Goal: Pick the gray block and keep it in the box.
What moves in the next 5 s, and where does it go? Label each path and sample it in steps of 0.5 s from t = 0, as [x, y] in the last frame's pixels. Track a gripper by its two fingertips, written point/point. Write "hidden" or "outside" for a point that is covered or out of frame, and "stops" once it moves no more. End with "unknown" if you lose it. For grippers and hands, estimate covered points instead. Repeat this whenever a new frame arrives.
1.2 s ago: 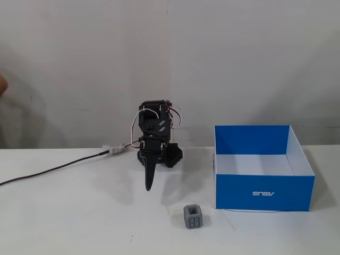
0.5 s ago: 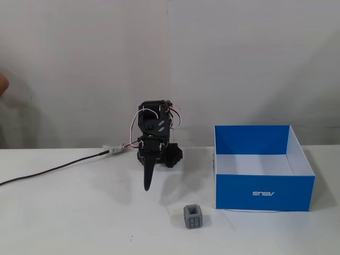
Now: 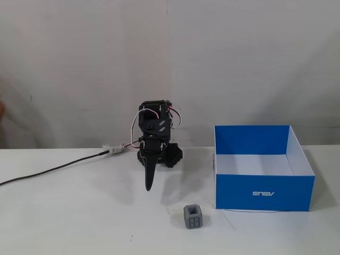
gray block: [193, 217] [193, 217] [193, 217] [193, 217] [193, 217] [189, 212] [186, 183] [214, 130] [257, 118] [252, 156] [248, 165]
gripper: [155, 194]/[155, 194] [165, 158]/[165, 158] [189, 157]/[190, 156] [206, 172]/[213, 178] [196, 202]/[198, 225] [194, 214]/[194, 221] [187, 188]/[186, 194] [216, 134]/[220, 134] [262, 117]/[270, 115] [265, 127]/[289, 121] [222, 146]/[222, 146]

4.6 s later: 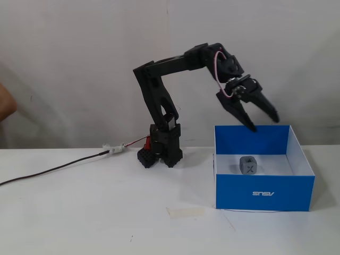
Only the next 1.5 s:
gripper: [262, 130]/[277, 126] [210, 148]/[210, 148] [164, 169]/[164, 169] [157, 192]/[157, 192]

